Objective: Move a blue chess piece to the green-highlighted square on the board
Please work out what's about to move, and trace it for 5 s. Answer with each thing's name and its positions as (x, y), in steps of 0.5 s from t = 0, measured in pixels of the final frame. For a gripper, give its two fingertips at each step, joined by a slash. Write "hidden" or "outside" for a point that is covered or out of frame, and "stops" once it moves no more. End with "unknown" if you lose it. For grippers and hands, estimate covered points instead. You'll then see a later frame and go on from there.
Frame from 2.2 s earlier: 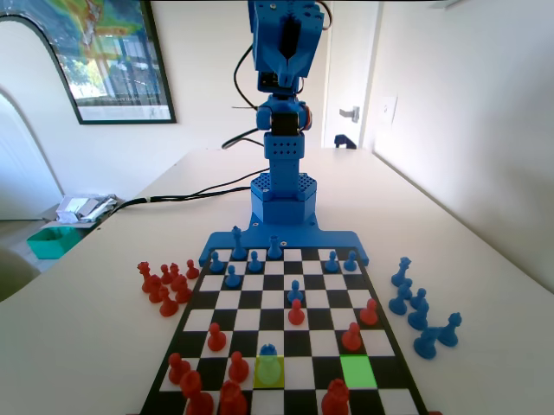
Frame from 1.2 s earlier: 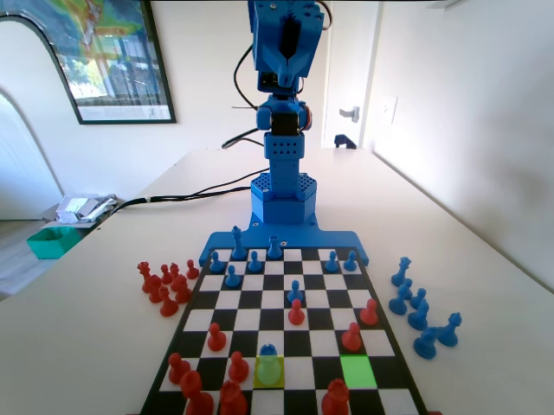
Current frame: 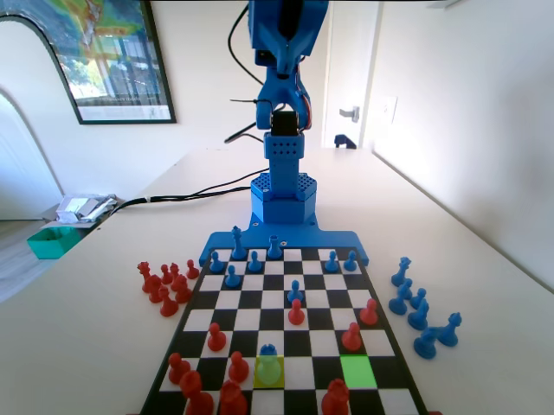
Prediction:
gripper: (277, 101)/(277, 101) (234, 157)/(234, 157) (238, 229)/(238, 229) (266, 280)/(271, 280) (272, 323)/(280, 323) (248, 356)/(258, 356) (241, 374)/(256, 375) (249, 372)/(263, 373) (261, 373)/(274, 372) stops

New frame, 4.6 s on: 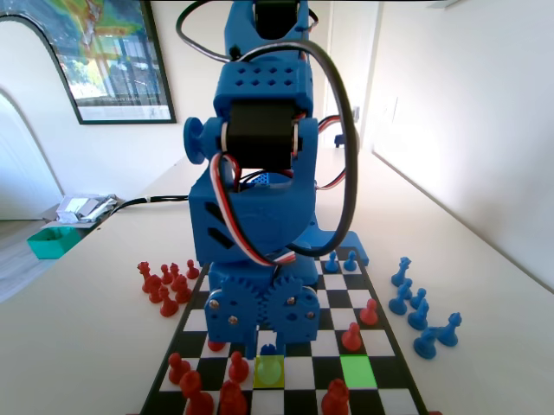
blue chess rook: (269, 366) (269, 366) (269, 366) (269, 366) (269, 366) (269, 366) (269, 366) (276, 355) (301, 335) (341, 339) (354, 352)
gripper: (257, 377)/(271, 377) (262, 378)/(276, 378) (260, 391)/(275, 391) (257, 391)/(271, 391) (258, 390)/(272, 390) (260, 387)/(274, 386) (259, 384)/(267, 384) (261, 371)/(267, 371) (285, 344)/(292, 345) (331, 355)/(339, 355) (338, 362)/(346, 362)

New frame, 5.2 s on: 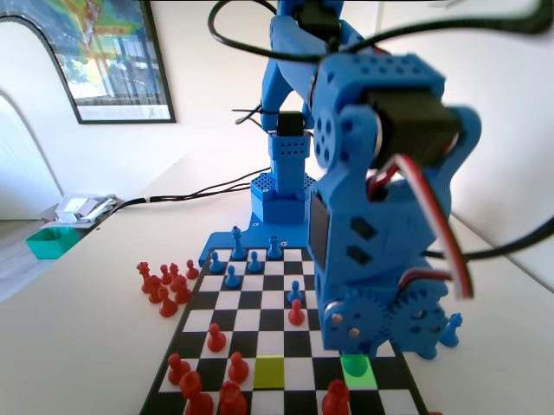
blue chess rook: (356, 357) (364, 366) stops
gripper: (343, 368)/(350, 368) (354, 377)/(360, 377) (353, 378)/(360, 378) (350, 375)/(360, 375) (349, 380)/(368, 381) (354, 339)/(354, 339) (313, 201)/(313, 201) (276, 111)/(276, 111) (270, 123)/(270, 123) (279, 109)/(279, 109) (278, 106)/(278, 106)

